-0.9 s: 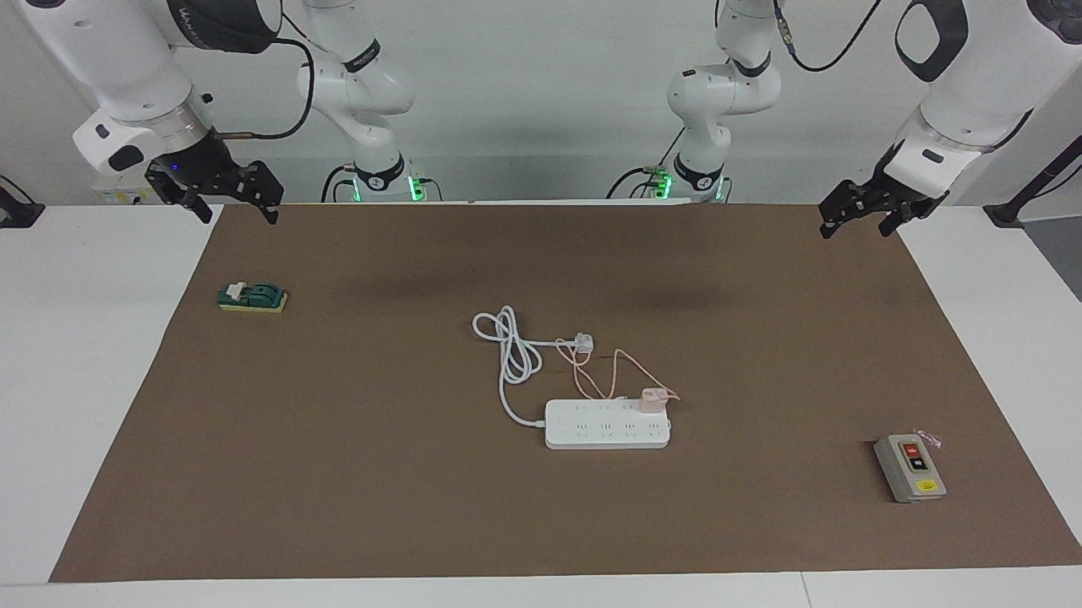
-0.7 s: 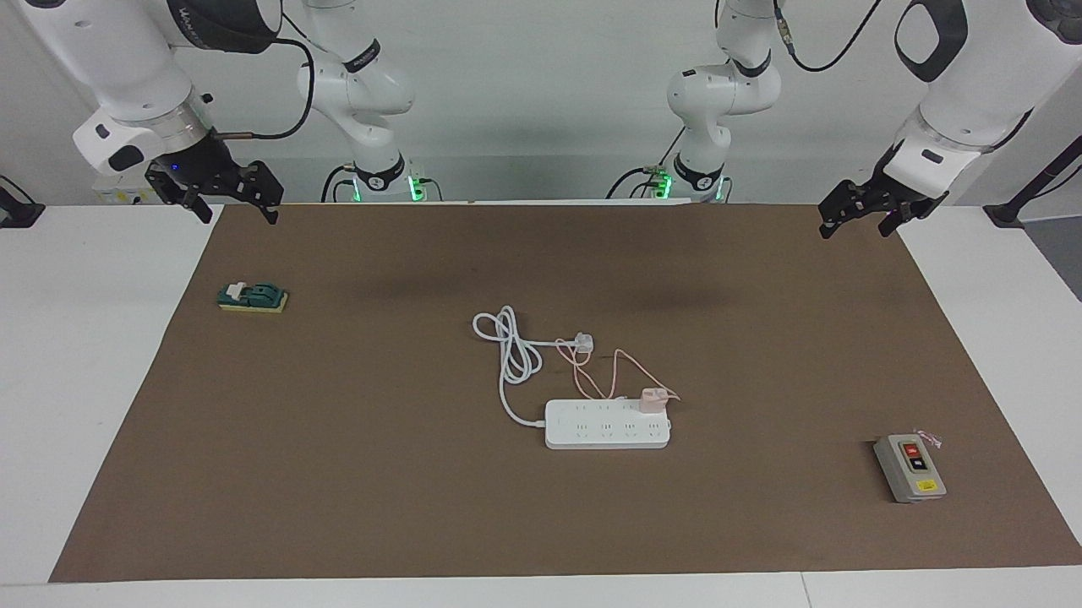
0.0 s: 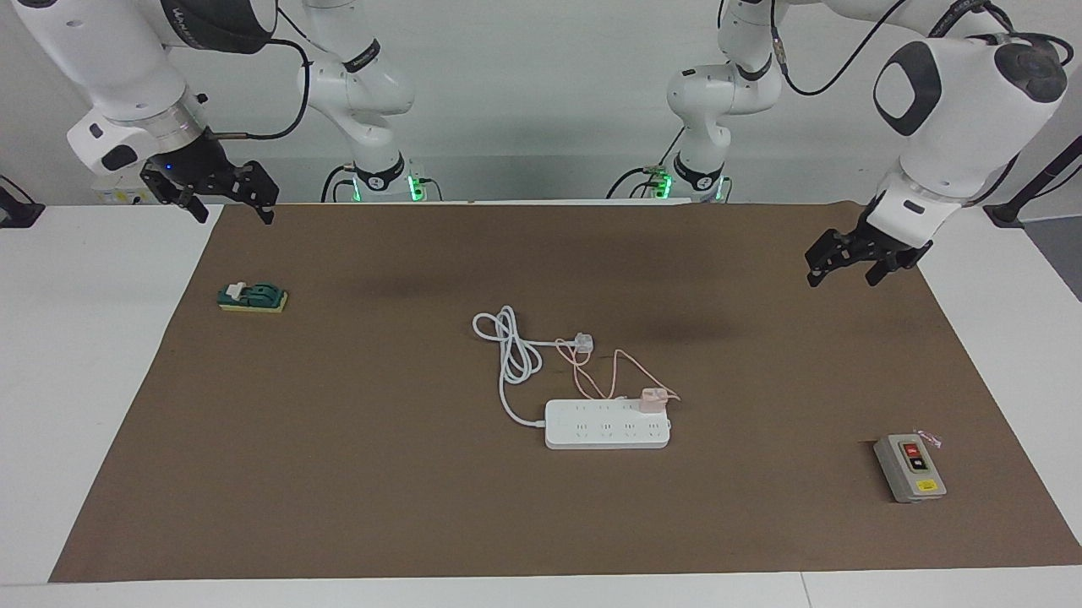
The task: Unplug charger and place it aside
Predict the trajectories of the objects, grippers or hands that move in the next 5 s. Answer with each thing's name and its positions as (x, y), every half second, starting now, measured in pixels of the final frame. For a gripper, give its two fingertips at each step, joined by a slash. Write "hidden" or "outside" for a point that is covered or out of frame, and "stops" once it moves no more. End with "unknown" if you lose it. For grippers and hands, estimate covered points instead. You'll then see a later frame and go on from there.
robot's left gripper: (816, 284)/(869, 282) (791, 323)/(840, 313) (784, 323)/(831, 312) (764, 327)/(794, 301) (757, 339)/(759, 300) (704, 382)/(691, 337) (683, 395)/(670, 349) (685, 398)/(668, 353) (659, 411)/(646, 367) (666, 418)/(652, 374) (662, 421)/(651, 383)
robot's right gripper: (207, 218)/(267, 219) (226, 219)/(283, 220) (363, 280)/(400, 298) (466, 333)/(482, 371) (534, 366)/(538, 412) (543, 394)/(542, 441) (562, 400)/(561, 447) (576, 400)/(577, 446) stops

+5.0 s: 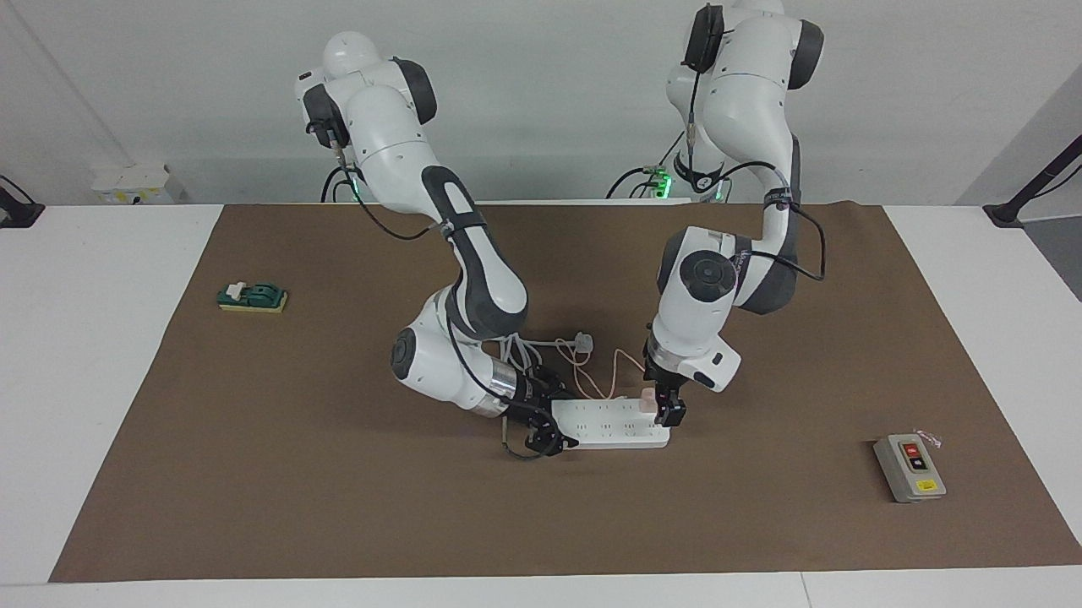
pink charger with cable: (653, 400) (653, 400) (653, 400) (667, 392) (754, 348) (797, 326) (787, 332) (780, 320) stops
robot's left gripper: (662, 421)/(651, 383) (656, 406)/(656, 405) (656, 406)/(656, 405) (667, 399)/(667, 399) (760, 353)/(760, 352) (795, 321)/(795, 321) (798, 320)/(800, 316) (821, 331)/(847, 302) (826, 276)/(869, 258) (843, 226)/(898, 223) (831, 223)/(887, 222)
robot's right gripper: (573, 401)/(575, 443) (573, 401)/(575, 443) (573, 401)/(575, 443) (573, 401)/(575, 443) (571, 401)/(573, 445) (500, 367)/(499, 420) (379, 295)/(396, 334) (269, 277)/(309, 295) (182, 234)/(245, 239) (194, 229)/(257, 232) (209, 229)/(268, 233)

